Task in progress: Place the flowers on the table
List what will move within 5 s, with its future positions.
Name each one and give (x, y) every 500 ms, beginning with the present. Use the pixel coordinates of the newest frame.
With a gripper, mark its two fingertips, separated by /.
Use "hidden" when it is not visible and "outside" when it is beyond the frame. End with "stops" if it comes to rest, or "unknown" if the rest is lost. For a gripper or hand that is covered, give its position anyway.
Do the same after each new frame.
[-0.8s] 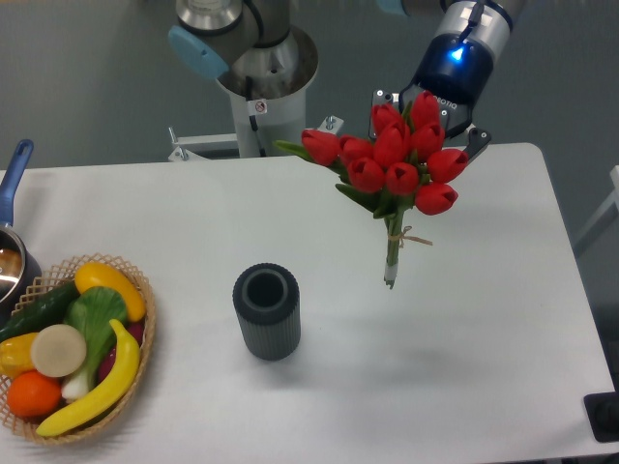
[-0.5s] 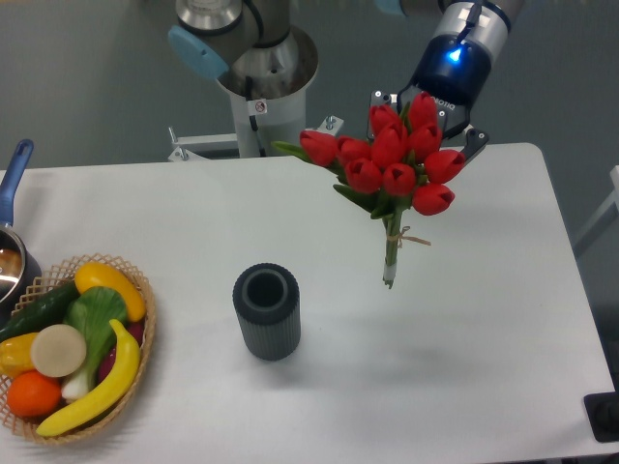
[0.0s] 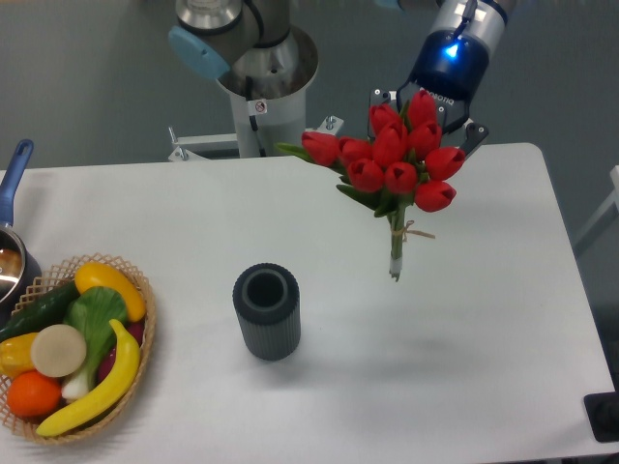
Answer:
red tulip bouquet: (392, 172) (400, 186) (408, 200) (417, 214) (418, 246) (403, 280) (388, 311) (379, 331) stops
gripper: (413, 197)/(376, 182) (424, 180)/(387, 171) (441, 183)/(405, 179) (441, 219)/(409, 215) (443, 244)/(416, 239) (430, 270)/(405, 263) (405, 310)/(381, 301) (417, 315)/(369, 294) (461, 293)/(407, 272) (498, 232)/(445, 210) (520, 174)/(470, 150)

